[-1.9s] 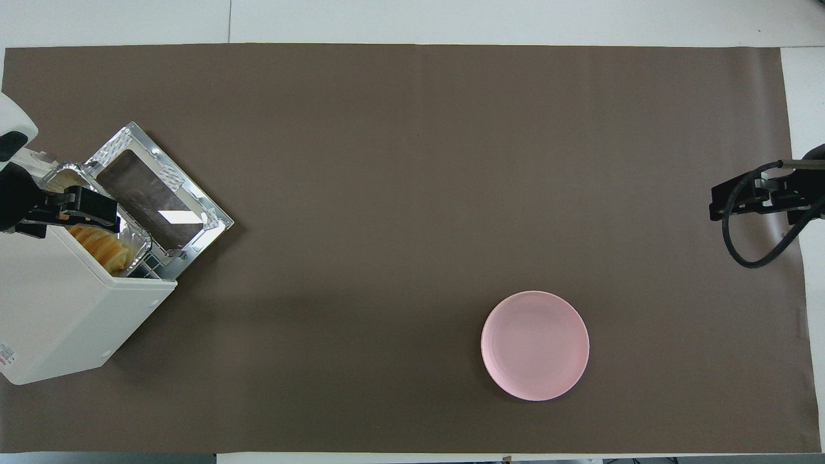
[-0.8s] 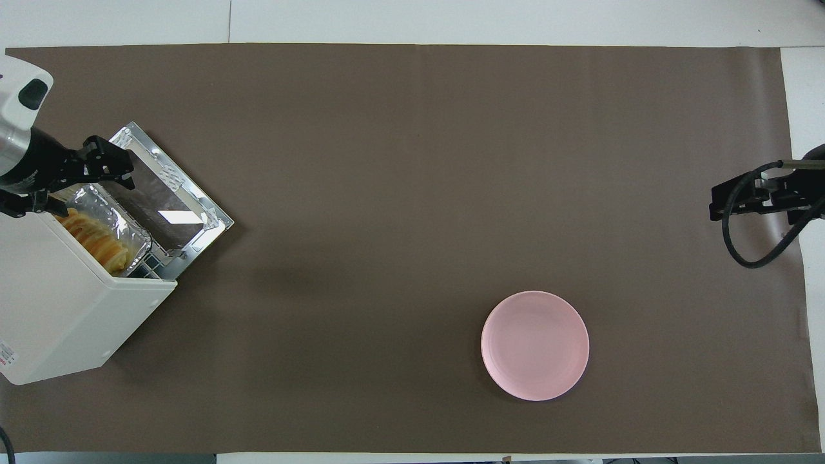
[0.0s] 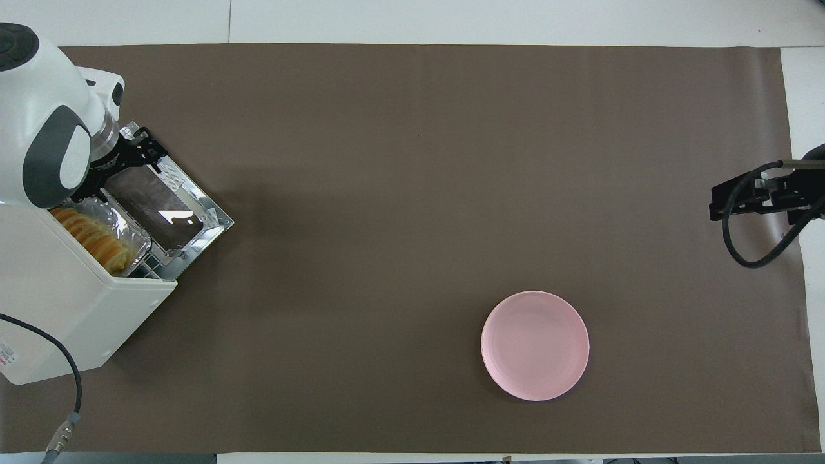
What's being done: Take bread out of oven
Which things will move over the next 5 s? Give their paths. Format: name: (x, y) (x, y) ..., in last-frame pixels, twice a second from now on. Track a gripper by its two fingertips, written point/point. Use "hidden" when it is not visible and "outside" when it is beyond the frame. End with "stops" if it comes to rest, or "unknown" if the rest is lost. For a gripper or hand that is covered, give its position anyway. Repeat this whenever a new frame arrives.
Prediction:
aluminium foil tray: (94, 233) (94, 233) (95, 233) (159, 201) (307, 223) (425, 255) (428, 263) stops
golden ridged bread roll: (93, 241) (93, 241) (93, 241) (160, 202) (309, 222) (418, 255) (419, 263) stops
robot's left gripper: (152, 167)/(102, 194) (150, 185)/(102, 212) (148, 198)/(118, 217) (171, 179)/(171, 180) (351, 196)/(350, 196) (466, 258)/(465, 258) (472, 258)/(450, 260) (408, 219)/(354, 234) (211, 199)/(151, 215) (107, 246)/(40, 256) (105, 248)/(36, 257)

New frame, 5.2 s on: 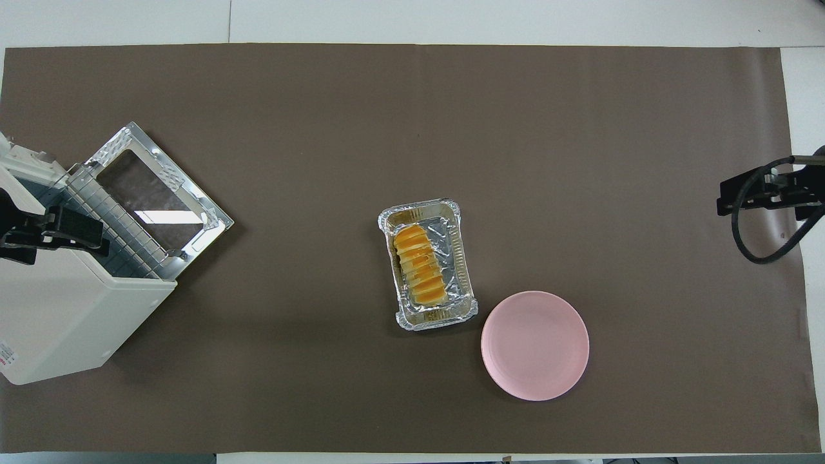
aluminium foil tray: (428, 264) (428, 264) (428, 264) (428, 264) (428, 264) (450, 250) (518, 222) (558, 213) (550, 220) stops
golden ridged bread roll: (419, 264) (419, 264) (419, 264) (419, 264) (419, 264) (443, 250) (508, 224) (544, 215) (537, 221) stops
robot's right gripper: (796, 211)/(722, 207) (682, 194)/(618, 204) (554, 199)/(507, 221) (493, 236)/(448, 249) (479, 257)/(440, 261) (460, 254)/(458, 254) (592, 205)/(592, 205) (587, 210)/(586, 209) (582, 218)/(582, 218) (598, 216)/(574, 213) (597, 205)/(552, 208)

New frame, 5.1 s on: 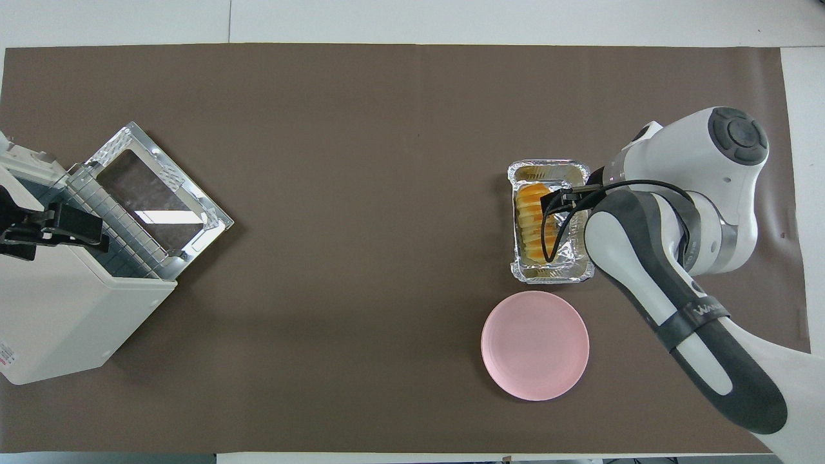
golden ridged bread roll: (536, 223) (536, 223) (536, 223) (555, 226) (566, 284) (562, 341) (553, 357) (543, 353) stops
robot's right gripper: (589, 208)/(545, 211) (566, 223)/(523, 225) (550, 228)/(531, 229) (559, 227)/(552, 227) (577, 287)/(571, 286) (563, 361)/(557, 361) (554, 362)/(549, 362) (550, 359)/(545, 359) (542, 358)/(536, 358) (559, 339)/(516, 339) (669, 262)/(611, 270)

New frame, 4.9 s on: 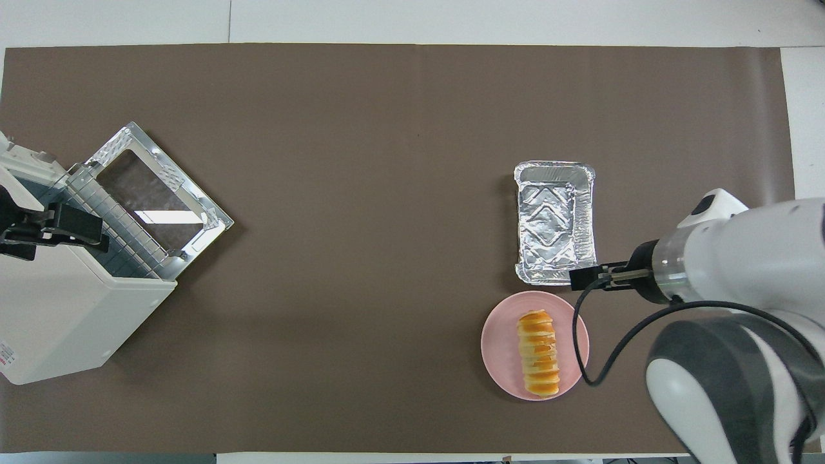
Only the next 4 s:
robot's right gripper: (640, 273)/(584, 278) (766, 205)/(697, 216) (803, 190)/(732, 197) (815, 192)/(743, 198) outside/(755, 208) outside/(757, 208) outside/(768, 210) outside/(769, 210) outside/(767, 216)

